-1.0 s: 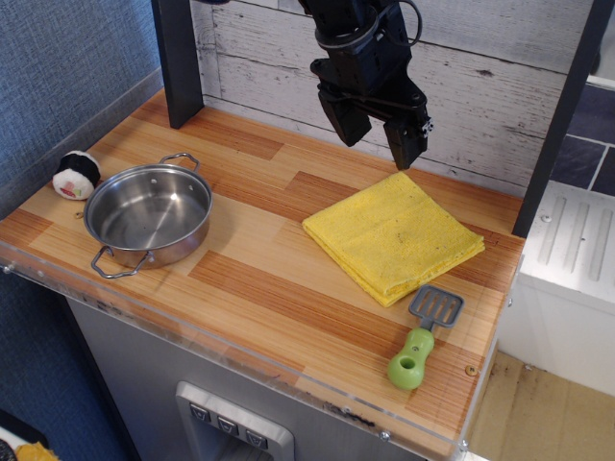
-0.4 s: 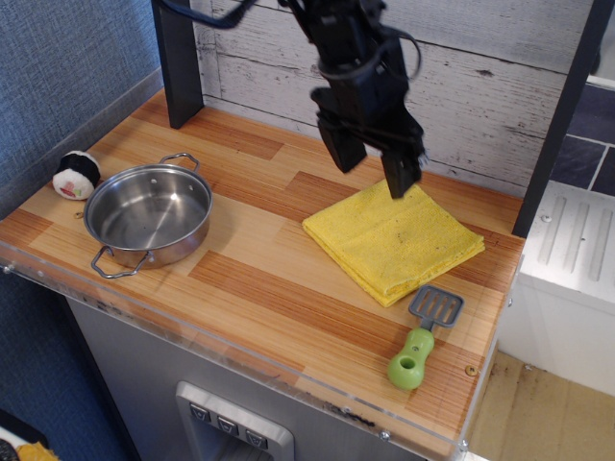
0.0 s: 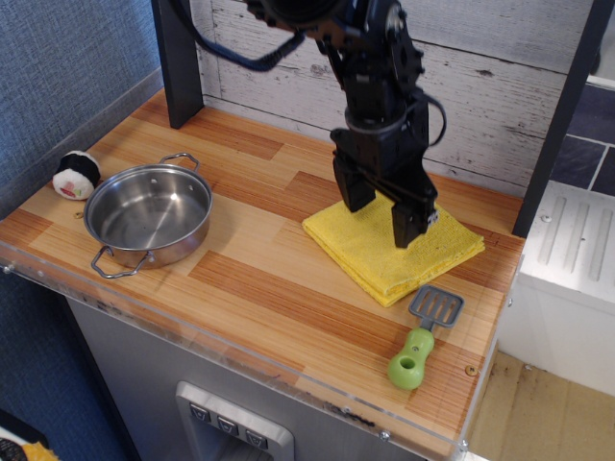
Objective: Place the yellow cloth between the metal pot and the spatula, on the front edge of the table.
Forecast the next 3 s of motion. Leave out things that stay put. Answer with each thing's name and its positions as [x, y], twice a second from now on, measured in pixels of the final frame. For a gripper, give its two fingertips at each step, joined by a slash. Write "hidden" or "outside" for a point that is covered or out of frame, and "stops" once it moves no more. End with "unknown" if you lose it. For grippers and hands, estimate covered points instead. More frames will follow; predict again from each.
yellow cloth: [393, 236] [388, 241] [379, 248] [310, 278] [259, 296] [263, 294] [264, 294]
black robot gripper: [355, 211]/[403, 248] [343, 230]/[386, 268] [334, 234]/[375, 275] [266, 263]/[303, 307] [214, 289]/[250, 328] [235, 234]/[278, 272] [242, 195]/[288, 230]

